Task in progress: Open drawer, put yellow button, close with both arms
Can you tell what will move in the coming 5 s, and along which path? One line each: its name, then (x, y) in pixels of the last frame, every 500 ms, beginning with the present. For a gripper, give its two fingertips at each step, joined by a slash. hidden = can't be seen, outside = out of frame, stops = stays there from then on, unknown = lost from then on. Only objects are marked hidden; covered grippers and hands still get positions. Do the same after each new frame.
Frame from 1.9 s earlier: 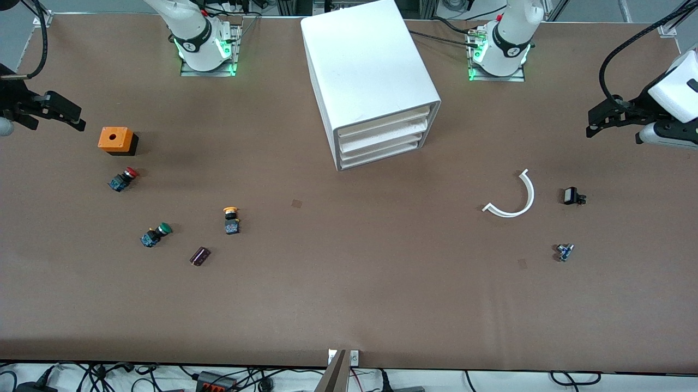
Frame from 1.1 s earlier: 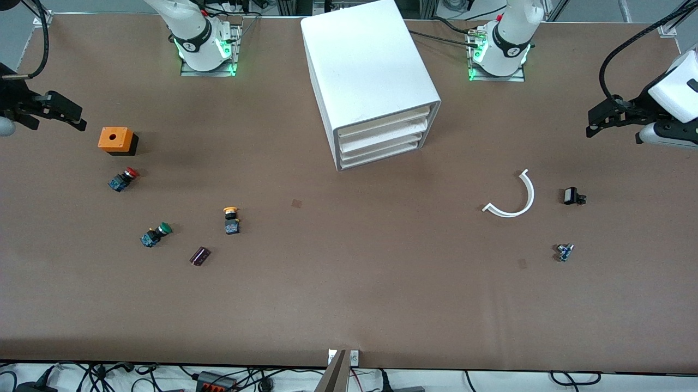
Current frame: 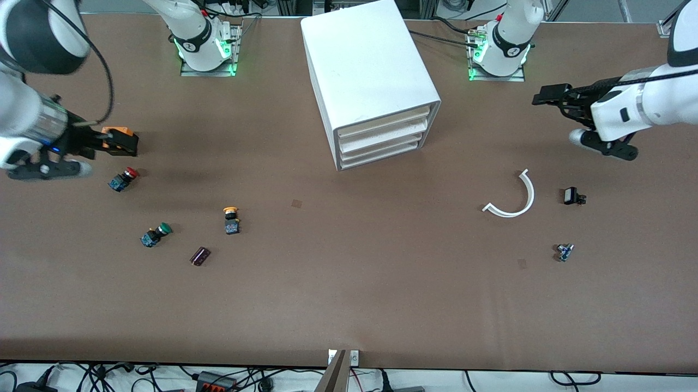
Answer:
yellow push button: (231, 220) (231, 220) (231, 220) (231, 220) (231, 220) (231, 220) (224, 227) (230, 222) (305, 190) (352, 169) (369, 160)
white cabinet drawer: (371, 72) (371, 72) (371, 72) (371, 72) (371, 72) (371, 72) (379, 103) (387, 124) (389, 128) stops
robot's left gripper: (534, 100)/(565, 113) (466, 116)/(481, 131) (424, 129)/(431, 147) (411, 118)/(414, 132) (403, 111)/(405, 122) (402, 116)/(402, 119) (412, 142)/(412, 145) (420, 166)/(420, 170) (442, 169)/(445, 185) (472, 171)/(486, 185) (481, 166)/(513, 171)
robot's right gripper: (96, 156)/(134, 153) (146, 197)/(181, 191) (192, 221)/(223, 213) (210, 228)/(238, 220) (218, 226)/(244, 218) (226, 225)/(239, 222) (217, 233)/(231, 229) (244, 229)/(259, 222) (299, 204)/(316, 195) (351, 168)/(367, 160) (374, 158)/(389, 151)

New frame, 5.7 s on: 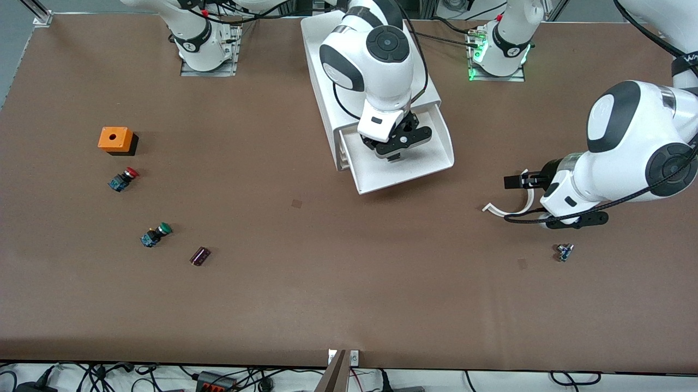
yellow push button: (392, 148) (389, 150) (387, 151) (387, 151) (387, 150) (381, 136) (375, 122) hidden hidden hidden hidden
white cabinet drawer: (389, 130) (389, 130) (389, 130) (389, 130) (389, 128) (383, 110) (377, 92) (372, 76) stops
robot's left gripper: (507, 182)/(542, 179) (505, 190)/(540, 187) (501, 194)/(535, 191) (467, 209)/(500, 204) (418, 208)/(450, 201) (396, 188)/(427, 181) (383, 161)/(413, 153) (375, 143)/(405, 135) (373, 137)/(403, 130) (388, 150)/(419, 142) (461, 184)/(495, 181)
robot's right gripper: (382, 151)/(397, 146) (374, 155)/(400, 146) (363, 158)/(400, 149) (258, 188)/(299, 187) (153, 216)/(194, 218) (88, 216)/(131, 221) (9, 187)/(58, 189) (12, 158)/(61, 160) (30, 138)/(76, 140) stops

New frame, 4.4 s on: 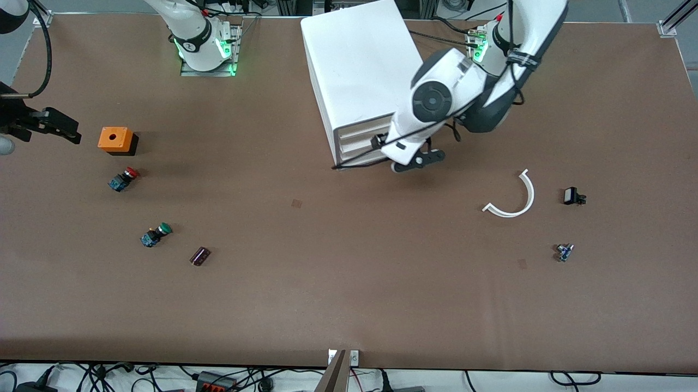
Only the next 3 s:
robot's left gripper: (381, 144)/(411, 136) (448, 181)/(482, 178) (516, 186)/(554, 189) (575, 157)/(620, 163) (570, 144)/(613, 150) (568, 139)/(611, 145) (568, 138)/(611, 144)

